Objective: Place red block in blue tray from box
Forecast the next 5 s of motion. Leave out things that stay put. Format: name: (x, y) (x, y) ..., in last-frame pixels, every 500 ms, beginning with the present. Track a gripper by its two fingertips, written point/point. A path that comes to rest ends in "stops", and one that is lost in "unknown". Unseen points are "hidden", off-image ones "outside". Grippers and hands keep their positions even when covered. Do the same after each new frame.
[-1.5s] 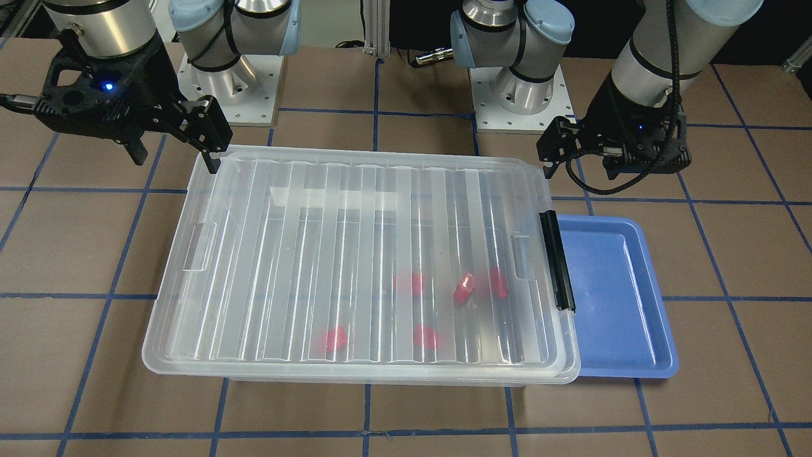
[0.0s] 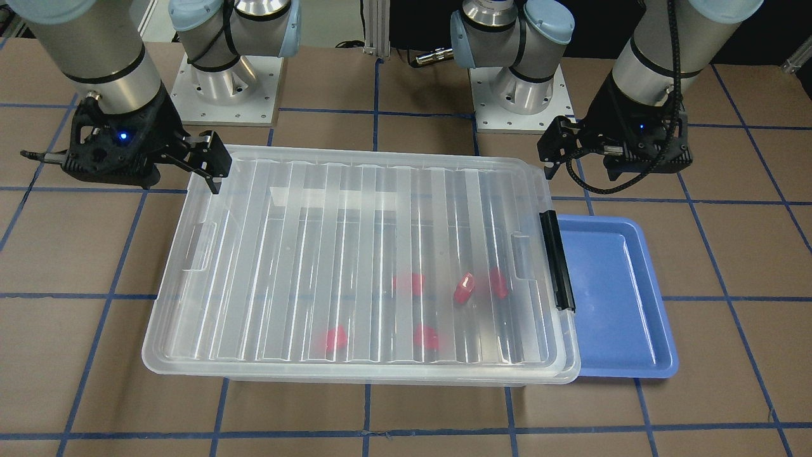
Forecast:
clear plastic box lid: (360, 263) (360, 263) (360, 263) (355, 263) (332, 262) (308, 262) (283, 260) (257, 259) (242, 258) (227, 256) (211, 255)
robot's left gripper: (606, 178)/(550, 176) (610, 185)/(553, 182) (610, 191)/(554, 189) (608, 193)/(552, 191) (606, 197)/(551, 195) (601, 209)/(545, 199) (592, 218)/(538, 198) (561, 235)/(511, 207) (542, 249)/(498, 218) (526, 264)/(486, 230) (515, 279)/(478, 244)
robot's right gripper: (212, 198)/(153, 194) (204, 227)/(149, 226) (201, 232)/(146, 231) (188, 234)/(133, 232) (166, 235)/(111, 234) (142, 235)/(86, 235) (120, 233)/(63, 234) (95, 230)/(37, 230) (76, 226)/(18, 226) (65, 224)/(7, 223) (52, 224)/outside

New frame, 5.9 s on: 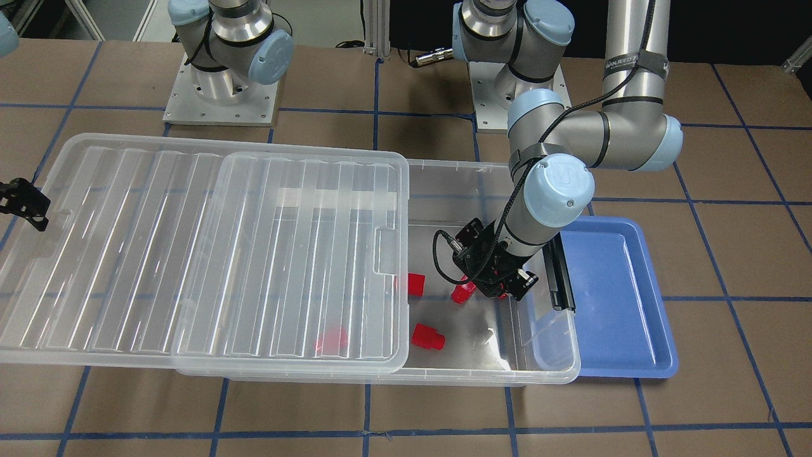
red block: (464, 288) (464, 288) (464, 288) (464, 288) (464, 288) (464, 288) (465, 287) (474, 280) (504, 262) (546, 260) (595, 267)
robot's left gripper: (497, 294)/(464, 260) (492, 296)/(460, 262) (489, 299)/(458, 266) (486, 304)/(455, 270) (484, 306)/(454, 273) (469, 296)/(460, 287) (469, 295)/(459, 285) (477, 289)/(466, 279) (500, 269)/(487, 260) (583, 253)/(566, 246) (662, 257)/(646, 253)
robot's right gripper: (49, 223)/outside (39, 220)/outside (4, 185)/outside (33, 152)/outside (145, 155)/(75, 146) (197, 155)/(131, 146) (203, 159)/(139, 150) stops

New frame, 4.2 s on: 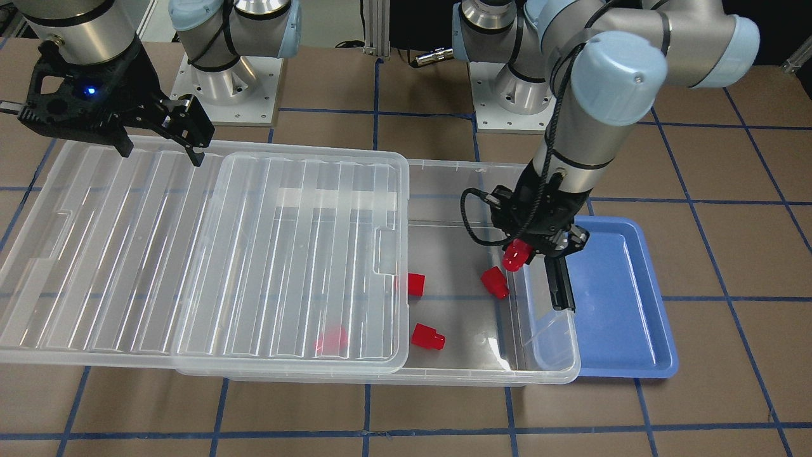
red block: (515, 255) (565, 262) (614, 270) (650, 278) (636, 289) (622, 299) stops
robot's left gripper: (521, 260)/(506, 251) (625, 253)/(607, 248) (663, 259)/(649, 257) (649, 279)/(636, 278) (630, 295)/(618, 294) (624, 301)/(611, 300) (646, 303)/(607, 300) (684, 282)/(638, 279) (696, 235)/(638, 229) (629, 204)/(570, 198) (578, 189)/(521, 180)

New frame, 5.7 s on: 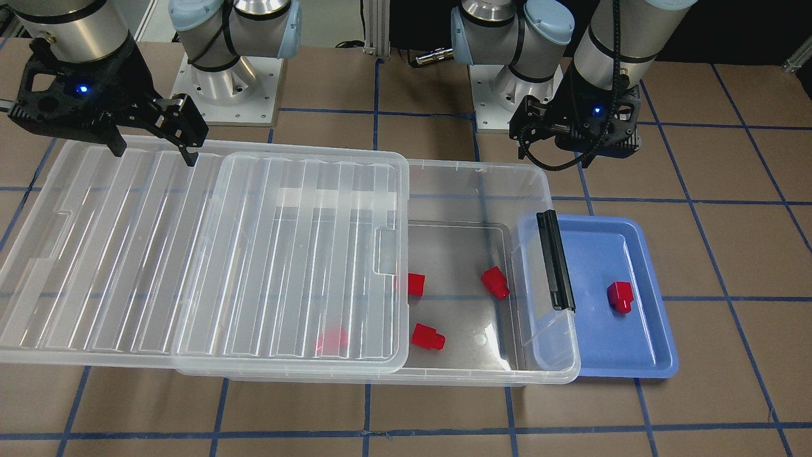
clear plastic box lid: (209, 255) (209, 255) (209, 255) (209, 255) (209, 255) (210, 255) (219, 256) (238, 258) (258, 260) (285, 261) (315, 262)
robot's left gripper: (580, 164)/(523, 155) (581, 161)/(525, 152) (581, 160)/(525, 152) (582, 161)/(526, 152) (582, 161)/(526, 152) (583, 161)/(527, 153) (583, 161)/(527, 153) (584, 161)/(528, 153) (586, 161)/(529, 152) (588, 159)/(531, 150) (596, 159)/(539, 152)
robot's right gripper: (192, 160)/(127, 152) (82, 168)/(14, 163) outside outside (18, 231)/outside (31, 236)/outside (43, 240)/outside (58, 243)/(3, 242) (79, 245)/(24, 245) (108, 248)/(54, 246) (137, 250)/(82, 247)

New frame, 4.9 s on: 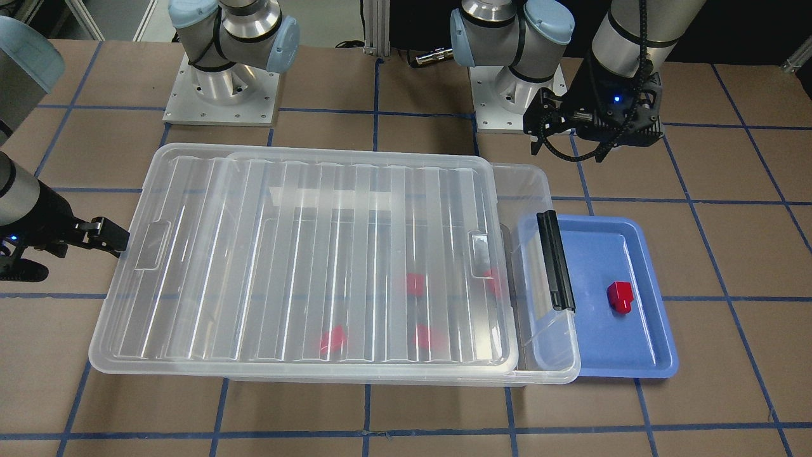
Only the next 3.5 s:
clear plastic box lid: (310, 261) (333, 262) (350, 263) (354, 263) stops
robot's right gripper: (130, 249)/(75, 247) (159, 249)/(105, 246) (177, 249)/(123, 244) (161, 251)/(104, 246) (149, 213)/(83, 207) (212, 178)/(146, 171) (226, 163)/(163, 157) (227, 160)/(164, 154)

